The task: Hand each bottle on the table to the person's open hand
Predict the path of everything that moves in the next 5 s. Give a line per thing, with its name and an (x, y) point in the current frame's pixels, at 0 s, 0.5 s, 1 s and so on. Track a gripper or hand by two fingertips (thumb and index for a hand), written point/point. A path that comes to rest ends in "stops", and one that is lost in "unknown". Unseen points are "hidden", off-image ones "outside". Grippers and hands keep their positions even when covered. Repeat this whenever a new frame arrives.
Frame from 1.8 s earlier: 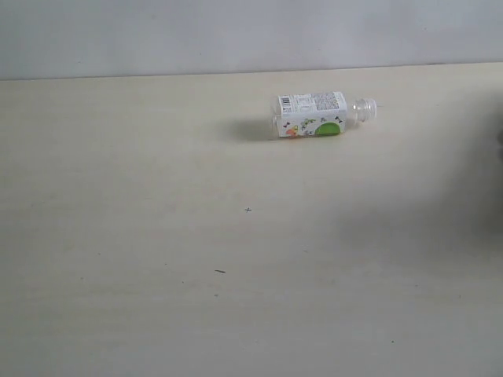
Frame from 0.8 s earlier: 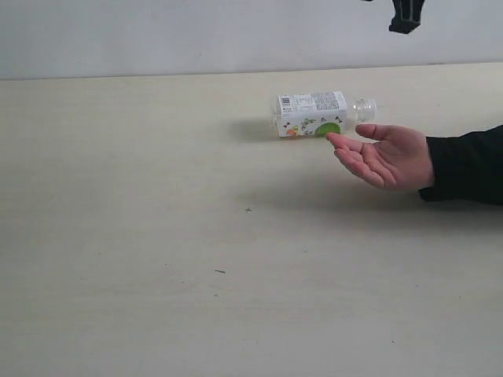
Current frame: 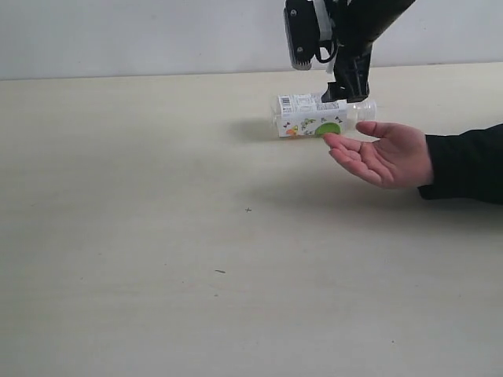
clear plastic bottle with white label: (321, 115) (321, 115) (321, 115) (321, 115) (321, 83) (320, 51) (356, 35) (389, 102) (394, 145) (389, 147) (386, 145)
person's hand: (358, 126)/(325, 137) (358, 131)/(321, 141) (357, 132)/(321, 143) (356, 132)/(320, 145) (355, 133)/(320, 146) (355, 135)/(319, 148) (354, 135)/(318, 148) (354, 133)/(319, 145) (357, 130)/(322, 141) stops
robot's right gripper: (328, 101)/(315, 39) (317, 123)/(305, 65) (322, 127)/(313, 77) (314, 139)/(306, 93) (313, 134)/(306, 100) (302, 78)/(309, 40) (315, 13)/outside (351, 85)/(399, 71) (364, 149)/(411, 136) (355, 139)/(401, 127) (352, 139)/(404, 126)

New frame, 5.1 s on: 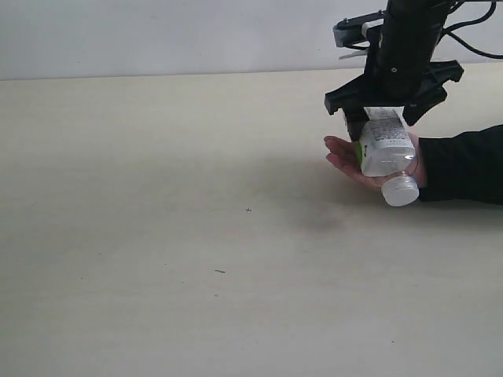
clear plastic bottle with white label: (385, 145) (382, 137) (419, 124) (498, 79) hidden hidden hidden hidden hidden hidden hidden
person's hand: (362, 129)/(325, 139) (376, 124)/(330, 132) (422, 105)/(380, 110) (498, 59)/(468, 61) outside outside outside outside outside outside outside
robot's right gripper: (354, 137)/(405, 123) outside outside outside outside outside outside outside outside outside outside

